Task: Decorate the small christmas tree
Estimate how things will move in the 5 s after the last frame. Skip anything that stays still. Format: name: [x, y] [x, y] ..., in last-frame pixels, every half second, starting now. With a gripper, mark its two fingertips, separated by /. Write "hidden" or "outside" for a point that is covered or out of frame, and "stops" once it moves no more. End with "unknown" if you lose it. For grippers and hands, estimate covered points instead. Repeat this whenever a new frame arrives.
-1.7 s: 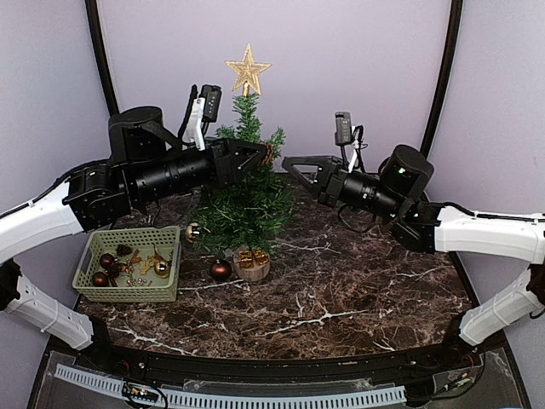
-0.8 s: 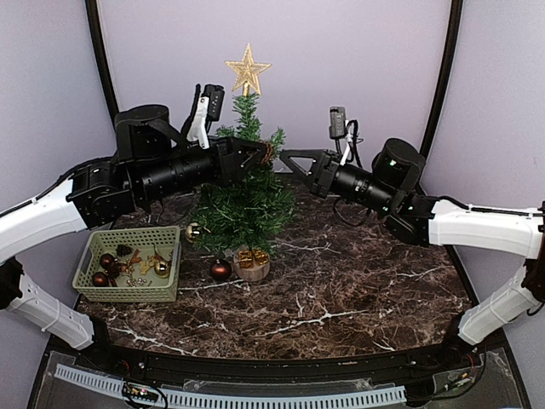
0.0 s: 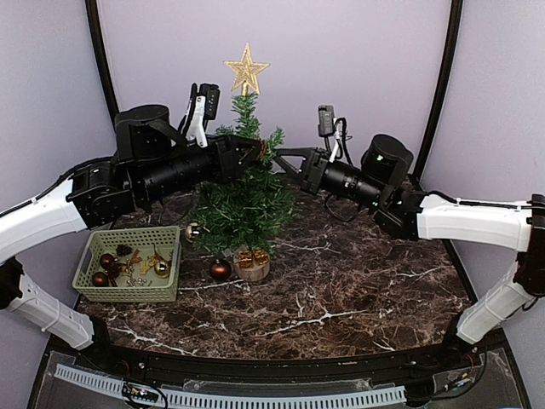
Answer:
brown pine cone ornament: [259, 151] [254, 151] [252, 152] [256, 159] [259, 167] [259, 181] [258, 187] stops
robot's left gripper: [245, 143]/[259, 144] [241, 144]/[255, 145] [234, 145]/[249, 144] [236, 147]/[253, 147] [231, 145]/[252, 144] [228, 142]/[249, 142] [226, 139]/[246, 141] [145, 159]/[164, 151] [136, 239]/[154, 232] [144, 269]/[158, 259] [150, 269]/[164, 257]
robot's right gripper: [274, 154]/[274, 154] [269, 152]/[269, 152] [265, 155]/[265, 155] [264, 155]/[264, 155] [266, 152]/[266, 152] [267, 153]/[270, 152] [277, 149]/[283, 146] [320, 155]/[330, 154] [313, 204]/[323, 207] [311, 209]/[323, 212] [311, 209]/[322, 212]

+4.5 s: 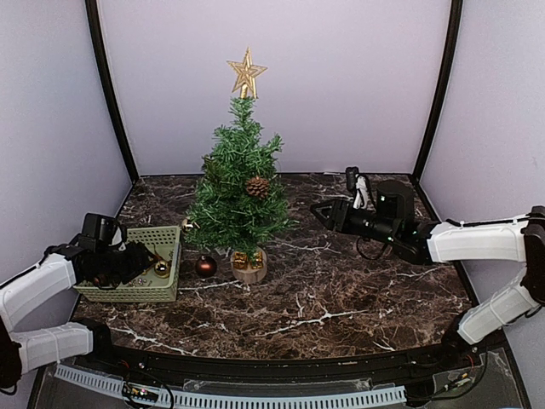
copper ribbon bow: [158, 256] [158, 256] [158, 256] [158, 256] [156, 254] [147, 219] [157, 195] [187, 189] [217, 184] [222, 184] [225, 185]
robot's left gripper: [143, 269]/[157, 259] [149, 269]/[164, 257] [144, 253]/[155, 244] [150, 248]/[160, 242] [155, 246]/[155, 246] [133, 194]/[133, 194] [152, 167]/[152, 167] [166, 137]/[166, 137] [213, 137]/[212, 137] [221, 137]/[221, 137] [229, 145]/[229, 145]
robot's right gripper: [312, 208]/[323, 211] [311, 209]/[322, 212] [310, 208]/[322, 211] [310, 207]/[322, 210] [311, 207]/[323, 210] [316, 196]/[328, 199] [308, 184]/[316, 178] [279, 183]/[283, 178] [234, 157]/[241, 153] [228, 188]/[235, 183] [236, 177]/[243, 171]

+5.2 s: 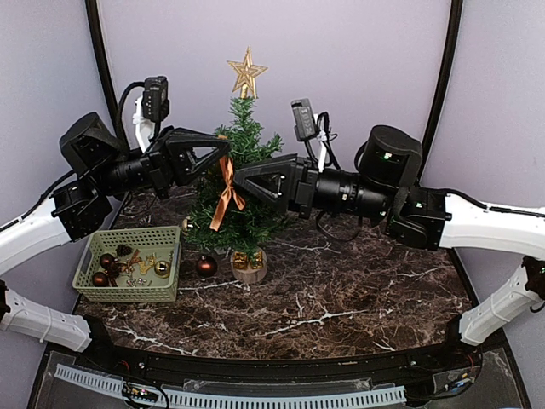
copper ribbon bow: [227, 186] [229, 186] [234, 184] [251, 209] [246, 257] [246, 264] [245, 263] [239, 250] [229, 226] [228, 213] [225, 214]
robot's left gripper: [229, 143]/[229, 143] [233, 145]/[232, 146] [234, 144]/[232, 150] [190, 124]/[186, 138] [227, 188]/[230, 197] [239, 231]/[238, 242] [243, 248]/[243, 254] [238, 252]/[238, 253] [219, 211]/[219, 211] [216, 202]/[216, 202] [216, 205]/[216, 205]
robot's right gripper: [236, 177]/[243, 171] [224, 183]/[229, 178] [228, 186]/[228, 186] [255, 200]/[255, 199] [247, 266]/[248, 266] [247, 268]/[247, 268] [247, 268]/[247, 267] [257, 267]/[258, 246] [279, 221]/[284, 203] [242, 217]/[247, 204] [230, 210]/[232, 204]

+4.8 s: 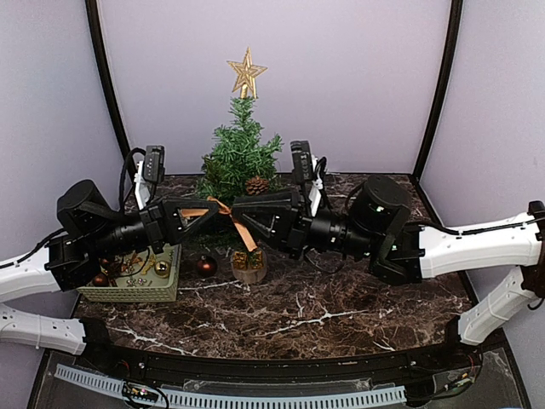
copper ribbon bow: [227, 215] [221, 213] [221, 213] [252, 205] [253, 234] [249, 224] [252, 192] [260, 173] [254, 149] [258, 154] [255, 154]
robot's left gripper: [217, 205]/[217, 205] [212, 202]/[212, 203] [212, 203]/[212, 203] [187, 200]/[190, 204] [200, 226]/[208, 228] [201, 226]/[208, 226] [199, 194]/[205, 194] [201, 189]/[207, 190] stops
robot's right gripper: [233, 211]/[235, 205] [227, 212]/[231, 205] [228, 207]/[228, 206] [273, 192]/[273, 192] [262, 229]/[262, 229] [255, 221]/[255, 221] [259, 184]/[259, 184] [267, 165]/[267, 165] [262, 144]/[262, 144] [257, 148]/[258, 148] [256, 151]/[259, 146]

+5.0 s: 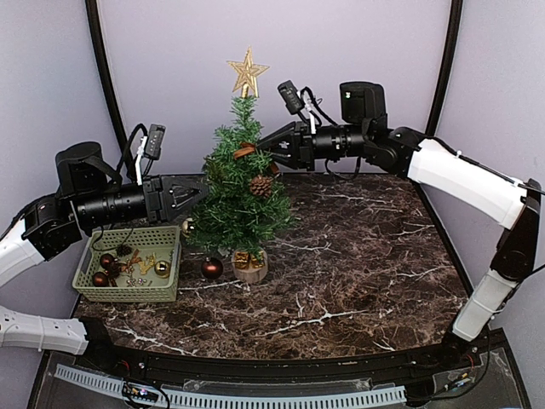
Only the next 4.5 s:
robot's left gripper: [202, 188]/[208, 189] [201, 187]/[207, 189] [165, 198]/[177, 193] [153, 234]/[167, 226] [145, 270]/[158, 259] [149, 274]/[164, 262] [141, 256]/[154, 247] [148, 252]/[156, 246] [144, 255]/[154, 248] [142, 258]/[158, 249]
robot's right gripper: [257, 152]/[259, 147] [266, 143]/[270, 134] [315, 133]/[325, 127] [321, 203]/[332, 206] [319, 209]/[330, 213] [318, 214]/[330, 218] [318, 214]/[330, 217] [319, 216]/[331, 219] stops

